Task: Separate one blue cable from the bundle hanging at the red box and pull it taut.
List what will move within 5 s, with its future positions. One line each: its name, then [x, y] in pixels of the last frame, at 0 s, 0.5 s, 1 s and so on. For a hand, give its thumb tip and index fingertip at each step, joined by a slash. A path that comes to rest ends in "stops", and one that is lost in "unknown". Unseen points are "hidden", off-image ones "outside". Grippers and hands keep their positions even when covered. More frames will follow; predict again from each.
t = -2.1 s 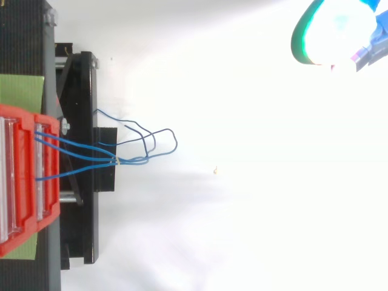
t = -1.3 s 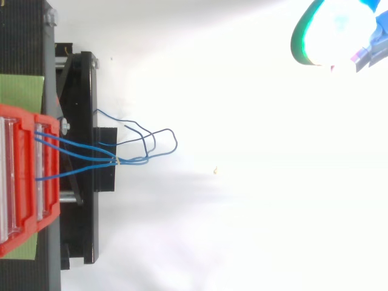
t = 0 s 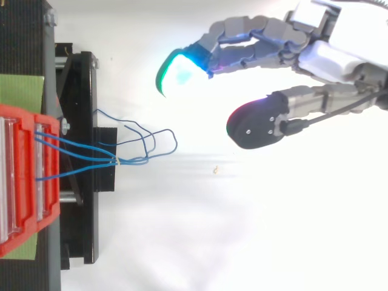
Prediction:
blue cable: [120, 158] [120, 158] [120, 158] [120, 159] [120, 159] [120, 159] [120, 161] [121, 167] [123, 170] [126, 169] [126, 168]
blue cable: [104, 159] [104, 159] [104, 159] [104, 163] [104, 164] [104, 164] [105, 167] [106, 174] [108, 178] stops
blue cable: [113, 164] [113, 164] [113, 164] [113, 165] [113, 165] [113, 165] [113, 167] [114, 175] [115, 180] stops
five-fingered robot hand: [230, 127]/[169, 93] [178, 134]/[130, 107] [152, 168]/[109, 145] [149, 185]/[107, 161] [144, 191]/[106, 172] [136, 188]/[107, 174] [129, 187]/[109, 179] [128, 193]/[113, 191] [133, 202]/[117, 196] [138, 214]/[120, 196] [136, 213]/[121, 197]

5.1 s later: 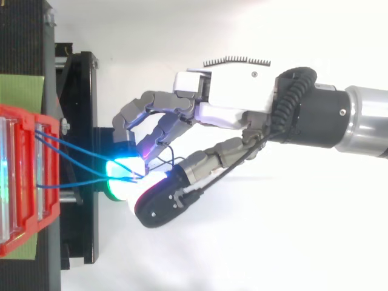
blue cable: [126, 167] [131, 164] [132, 155] [132, 153] [132, 151] [131, 150] [132, 150] [133, 152] [134, 150] [134, 147] [139, 135]
blue cable: [110, 178] [113, 177] [114, 168] [113, 167] [113, 167] [113, 167] [111, 170] [108, 176] [108, 175] stops
blue cable: [118, 179] [120, 177] [120, 168] [119, 167] [119, 167] [119, 167] [118, 172] [115, 182] [115, 182] [115, 182] [113, 179]
five-fingered robot hand: [136, 212]/[121, 198] [127, 199]/[120, 192] [142, 210]/[126, 184] [131, 192]/[124, 182] [125, 181]/[124, 181] [123, 176]/[124, 181] [126, 182]/[124, 181] [134, 197]/[124, 181] [126, 179]/[125, 181] [125, 170]/[126, 179] [131, 156]/[133, 166]

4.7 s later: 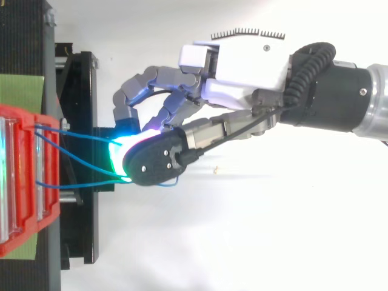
blue cable: [135, 146] [142, 128] [145, 121] [145, 117] [144, 117] [143, 120] [144, 113] [143, 116] [143, 118] [144, 125] [144, 126]
five-fingered robot hand: [125, 166]/[127, 179] [135, 149]/[137, 158] [139, 149]/[143, 149] [134, 134]/[142, 144] [127, 128]/[140, 143] [127, 133]/[138, 144] [129, 118]/[135, 137] [128, 116]/[132, 138] [127, 118]/[132, 140] [127, 124]/[135, 146] [125, 127]/[137, 150]

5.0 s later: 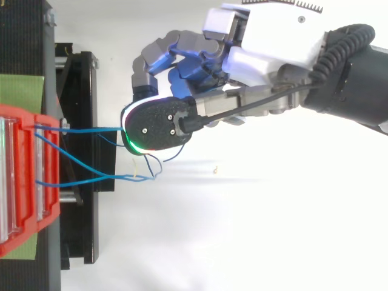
blue cable: [144, 126] [152, 117] [148, 115] [145, 110] [144, 107] [143, 103] [143, 100] stops
five-fingered robot hand: [125, 127]/[137, 150] [131, 145]/[136, 153] [127, 142]/[137, 152] [128, 127]/[136, 149] [124, 126]/[134, 143] [119, 114]/[133, 137] [115, 103]/[132, 131] [111, 94]/[131, 127] [113, 100]/[130, 128] [114, 124]/[129, 131] [112, 112]/[129, 131]

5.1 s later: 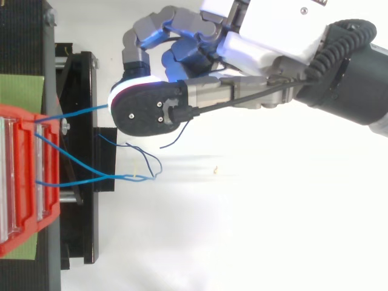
blue cable: [141, 100] [140, 102] [141, 105] [147, 116] stops
five-fingered robot hand: [112, 109]/[129, 131] [111, 112]/[129, 133] [110, 117]/[130, 136] [139, 122]/[155, 139] stops

